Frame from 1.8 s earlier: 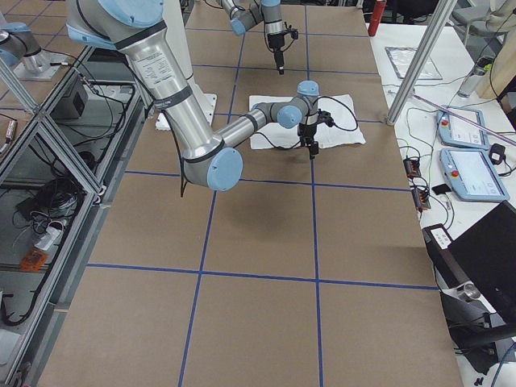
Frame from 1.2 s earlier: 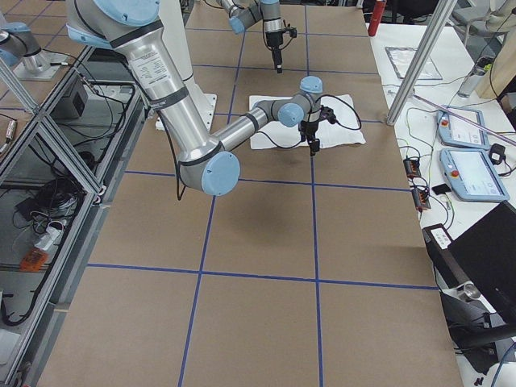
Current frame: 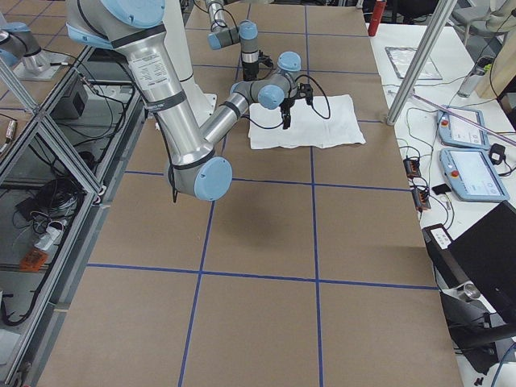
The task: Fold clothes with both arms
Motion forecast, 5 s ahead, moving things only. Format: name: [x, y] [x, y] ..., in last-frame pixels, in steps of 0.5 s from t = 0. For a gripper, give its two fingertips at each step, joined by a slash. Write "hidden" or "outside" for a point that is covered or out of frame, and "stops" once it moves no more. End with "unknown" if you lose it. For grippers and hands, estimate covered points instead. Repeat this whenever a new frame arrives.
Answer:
robot's left gripper: [249, 92]/[257, 98] [250, 95]/[256, 101] [251, 97]/[256, 102] [252, 98]/[256, 102] [252, 99]/[255, 102] [253, 101]/[255, 103] [256, 99]/[256, 99] [260, 95]/[260, 95] stops
robot's right gripper: [282, 112]/[285, 128] [280, 113]/[283, 128] [280, 113]/[283, 129] [281, 112]/[283, 128] [281, 111]/[284, 127] [281, 111]/[284, 127] [281, 112]/[282, 128] [273, 116]/[268, 131] [265, 122]/[256, 134] [256, 127]/[246, 138] [253, 128]/[243, 138]

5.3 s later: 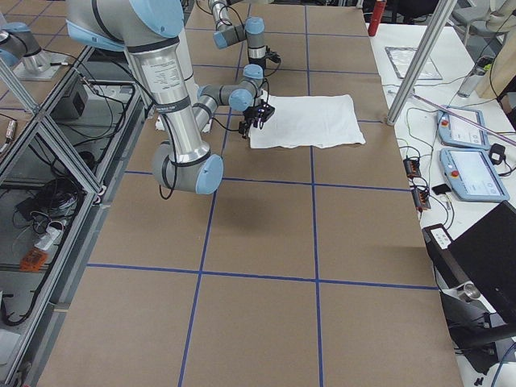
white cloth: [306, 122] [306, 122] [306, 122] [306, 122] [306, 122] [305, 122] [301, 120] [298, 119] [288, 117] [275, 115] [277, 115]
robot's left gripper: [260, 95]/[261, 95] [260, 95]/[260, 95] [260, 94]/[260, 95] [260, 94]/[260, 94] [260, 94]/[260, 94] [260, 94]/[260, 94] [260, 94]/[260, 95] [257, 91]/[257, 91] [242, 85]/[242, 85] [227, 74]/[227, 74] [231, 71]/[232, 71]
robot's right gripper: [255, 128]/[245, 138] [254, 130]/[244, 140] [254, 131]/[244, 141] [255, 132]/[245, 142] [255, 132]/[246, 141] [253, 133]/[250, 137] [254, 129]/[253, 130] [252, 121]/[251, 121] [239, 108]/[238, 109] [227, 98]/[227, 99] [233, 98]/[233, 99]

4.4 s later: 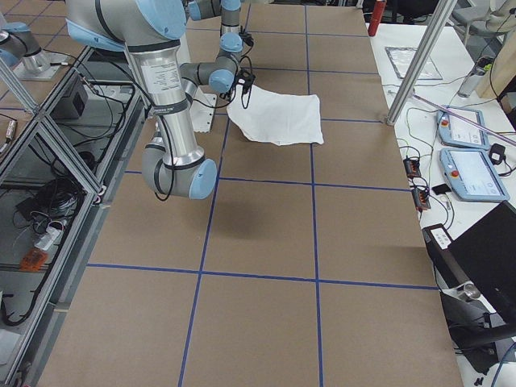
white cloth: [275, 114] [277, 115] [278, 115] [280, 115] [283, 114] stops
robot's left gripper: [229, 77]/[229, 77] [226, 72]/[227, 72] [249, 68]/[249, 69] [271, 75]/[271, 75] [289, 80]/[289, 80] [293, 84]/[294, 85] [295, 86]/[295, 86] [297, 88]/[297, 88] [297, 87]/[299, 89] [300, 77]/[308, 82] [310, 54]/[315, 60]
robot's right gripper: [229, 100]/[228, 100] [228, 98]/[228, 99] [250, 100]/[249, 101] [270, 104]/[269, 104] [282, 105]/[281, 106] [291, 108]/[291, 109] [295, 110]/[294, 111] [295, 113]/[294, 113] [298, 112]/[295, 116] [302, 104]/[295, 115] [310, 106]/[305, 121]

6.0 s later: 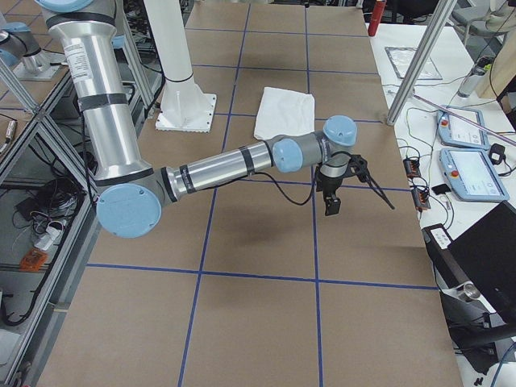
robot's left gripper: outside/[307, 8] outside outside outside/[288, 1] outside stops
robot's right gripper: [319, 192]/[328, 214] [298, 222]/[306, 247] [296, 226]/[304, 252] [294, 230]/[299, 257] [284, 236]/[285, 264] [284, 240]/[283, 268] [287, 244]/[285, 273] [286, 244]/[285, 273] [285, 247]/[284, 275] [283, 250]/[282, 278] [282, 250]/[281, 278]

